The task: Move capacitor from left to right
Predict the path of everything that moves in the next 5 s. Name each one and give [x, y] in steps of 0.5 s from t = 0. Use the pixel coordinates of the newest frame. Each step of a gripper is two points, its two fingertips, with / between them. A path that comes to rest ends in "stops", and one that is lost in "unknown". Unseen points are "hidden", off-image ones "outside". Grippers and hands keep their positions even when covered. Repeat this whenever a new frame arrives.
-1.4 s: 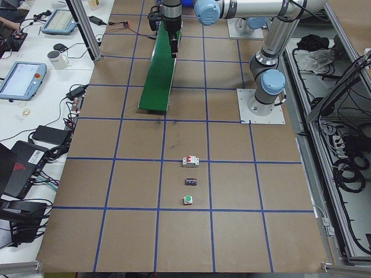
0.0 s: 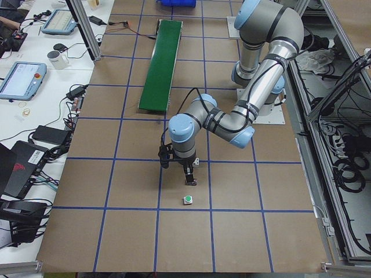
dark cylindrical capacitor: [191, 182] [191, 182] [191, 182] [191, 182] [191, 182] [191, 182] [191, 182] [190, 182] [189, 181] [180, 159] [169, 131]
robot's left gripper: [190, 180]/[187, 161] [188, 186]/[186, 168] [186, 189]/[185, 172] [186, 190]/[187, 172] [187, 191]/[188, 173] [191, 189]/[191, 171] [193, 189]/[193, 173] [194, 185]/[193, 178] [192, 184]/[192, 177] [187, 173]/[187, 166] [168, 140]/[168, 134]

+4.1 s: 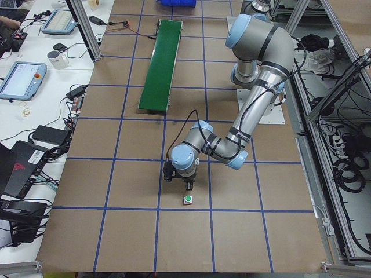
dark cylindrical capacitor: [189, 181] [178, 153] [166, 126] [156, 100] [156, 93] [156, 89] [153, 90] [152, 90] [152, 88] [154, 82] [155, 77]
robot's left gripper: [191, 183]/[190, 176] [184, 168]/[183, 162] [166, 132]/[165, 127] [158, 102]/[158, 97] [159, 91]/[160, 86] [159, 94]/[160, 89] [156, 94]/[157, 90] [155, 95]/[156, 90] [148, 91]/[150, 82] [151, 81]/[152, 68] [166, 61]/[166, 49]
robot's right gripper: outside outside outside outside outside outside outside [184, 3]/outside [175, 10]/[175, 2] [168, 17]/[167, 10] [165, 25]/[165, 20]

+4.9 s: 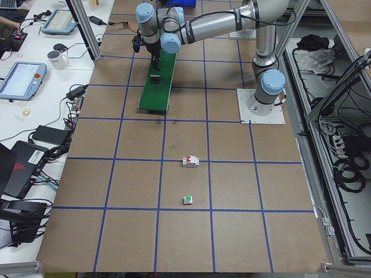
dark cylindrical capacitor: [155, 77] [156, 72] [157, 67] [159, 62] [160, 58] [161, 54] [162, 49] [163, 45] [163, 41] [164, 37] [165, 34]
robot's left gripper: [165, 63]/[165, 51] [180, 48]/[179, 36] [183, 45]/[182, 32] stops

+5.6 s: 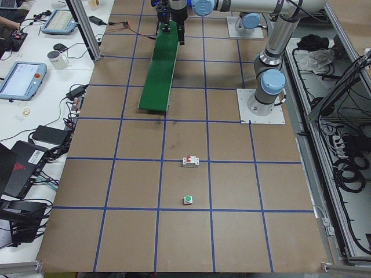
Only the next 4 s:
robot's right gripper: [167, 30]/[168, 27] [168, 29]/[168, 27] [165, 15]/[166, 13] outside outside outside outside outside outside

